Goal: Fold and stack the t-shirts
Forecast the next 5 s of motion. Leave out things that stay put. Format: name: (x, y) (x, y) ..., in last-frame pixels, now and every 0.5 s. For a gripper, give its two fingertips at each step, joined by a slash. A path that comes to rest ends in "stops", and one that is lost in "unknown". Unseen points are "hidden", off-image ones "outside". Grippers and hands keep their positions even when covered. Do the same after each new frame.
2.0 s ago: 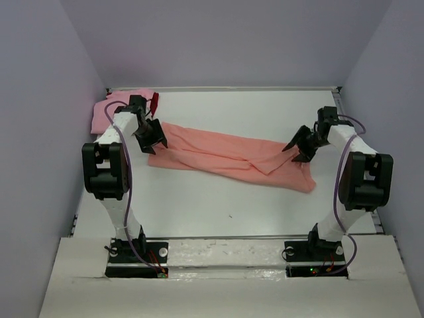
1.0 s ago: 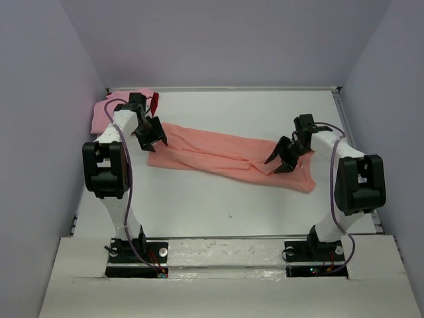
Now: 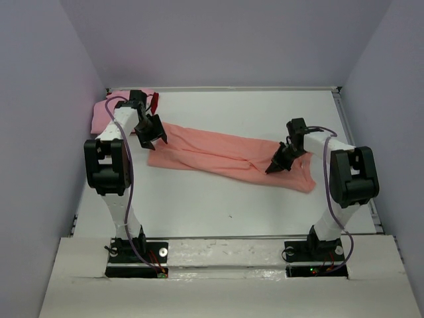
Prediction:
robot's right gripper: (266, 172)/(266, 172) (264, 153)/(264, 153) (258, 144)/(258, 144) (254, 140)/(258, 143) (252, 132)/(262, 140) (277, 126)/(286, 133) (280, 133)/(287, 138) (286, 134)/(292, 139) (288, 137)/(294, 142) (286, 141)/(290, 145) (286, 143)/(286, 143)

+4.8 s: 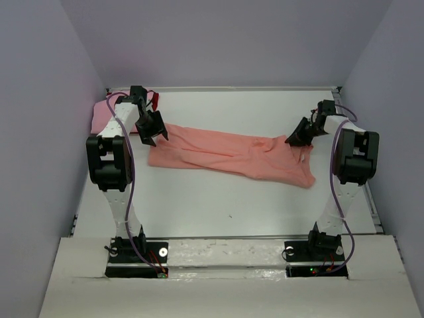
salmon t-shirt: (235, 154) (235, 154) (236, 152) (238, 151) (238, 150) (238, 150) (238, 150) (239, 149) stops
robot's left gripper: (156, 145)/(168, 139) (156, 145)/(167, 139) (155, 145)/(167, 139) (151, 154)/(161, 148) (149, 151)/(160, 144) (155, 147)/(163, 141) (159, 146)/(161, 144) (160, 145)/(160, 145) (159, 140)/(159, 140) (159, 139)/(159, 139) (158, 127)/(158, 127)
robot's right gripper: (286, 142)/(287, 143) (289, 138)/(289, 138) (297, 129)/(297, 129) (297, 128)/(297, 128) (297, 128)/(297, 128) (296, 130)/(296, 130) (296, 130)/(296, 130) (296, 130)/(296, 130) (299, 121)/(299, 121) (302, 121)/(302, 121) (303, 115)/(303, 115)

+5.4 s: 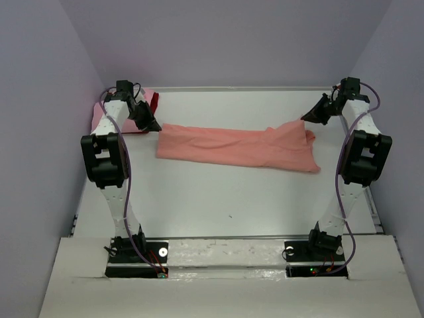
robot's left gripper: (160, 130)/(161, 129) (163, 135)/(166, 133) (163, 135)/(166, 133) (191, 134)/(195, 133) (205, 142)/(208, 141) (204, 152)/(208, 151) (203, 153)/(208, 152) (201, 153)/(205, 153) stops
robot's right gripper: (302, 119)/(302, 119) (303, 123)/(303, 123) (301, 125)/(310, 134) (301, 104)/(310, 110) (261, 115)/(271, 118) (263, 121)/(274, 123) (263, 129)/(273, 130) (264, 129)/(274, 130) (264, 130)/(273, 131) (269, 130)/(269, 130) (264, 127)/(264, 127)

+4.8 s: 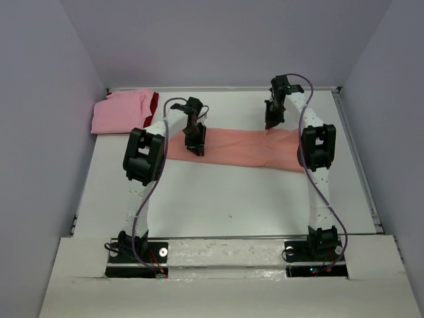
robot's left gripper: (199, 155)/(204, 155) (200, 155)/(204, 155) (200, 155)/(204, 155) (200, 155)/(205, 155) (200, 155)/(205, 155) (200, 155)/(205, 155) (200, 155)/(205, 155) (200, 155)/(205, 155) (200, 155)/(205, 155) (200, 154)/(205, 154) (202, 141)/(207, 141)
robot's right gripper: (267, 129)/(267, 129) (260, 127)/(260, 127) (255, 124)/(270, 126) (277, 114)/(294, 117) (285, 120)/(300, 123) (293, 125)/(306, 128) (293, 125)/(299, 127) (295, 125)/(295, 125) (292, 122)/(305, 126) (300, 114)/(316, 119) (296, 158)/(296, 158)

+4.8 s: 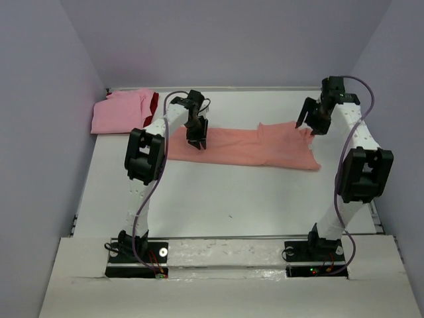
salmon t-shirt: (241, 146) (241, 146) (241, 146) (240, 143) (237, 140) (232, 142) (228, 146) (227, 155) (227, 158) stops
robot's left gripper: (201, 149)/(206, 148) (196, 139)/(201, 139) (182, 139)/(188, 139) (181, 142)/(187, 141) (178, 149)/(184, 149) (187, 162)/(193, 162) (200, 180)/(207, 181) (216, 196)/(223, 198) (228, 202)/(234, 204) (234, 191)/(241, 193) (196, 148)/(214, 143)
robot's right gripper: (298, 128)/(311, 134) (293, 162)/(293, 162) (289, 165)/(289, 165) (286, 161)/(286, 161) (284, 147)/(284, 147) (278, 135)/(278, 135) (267, 123)/(267, 123) (255, 118)/(255, 118) (241, 118)/(241, 118) (244, 102)/(244, 102) (252, 84)/(265, 89)

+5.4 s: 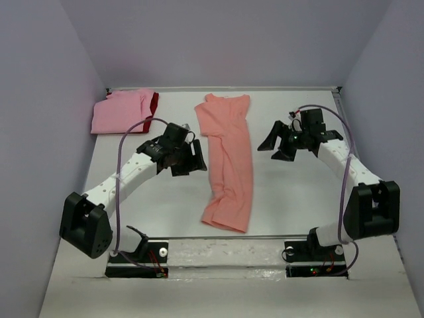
robot's left gripper: (189, 172)/(206, 168) (193, 191)/(209, 187) (190, 211)/(206, 210) (193, 215)/(208, 215) (200, 211)/(215, 210) (202, 217)/(217, 216) (202, 217)/(217, 216) (204, 218)/(215, 218) (206, 218)/(214, 218) (210, 219)/(211, 219) (214, 216)/(215, 215)
robot's right gripper: (258, 149)/(270, 157) (261, 194)/(274, 202) (255, 227)/(268, 232) (246, 231)/(260, 236) (240, 219)/(254, 223) (241, 219)/(254, 222) (237, 224)/(249, 226) (240, 225)/(245, 226) (241, 226)/(245, 227) (243, 226)/(243, 226) (248, 227)/(248, 227)

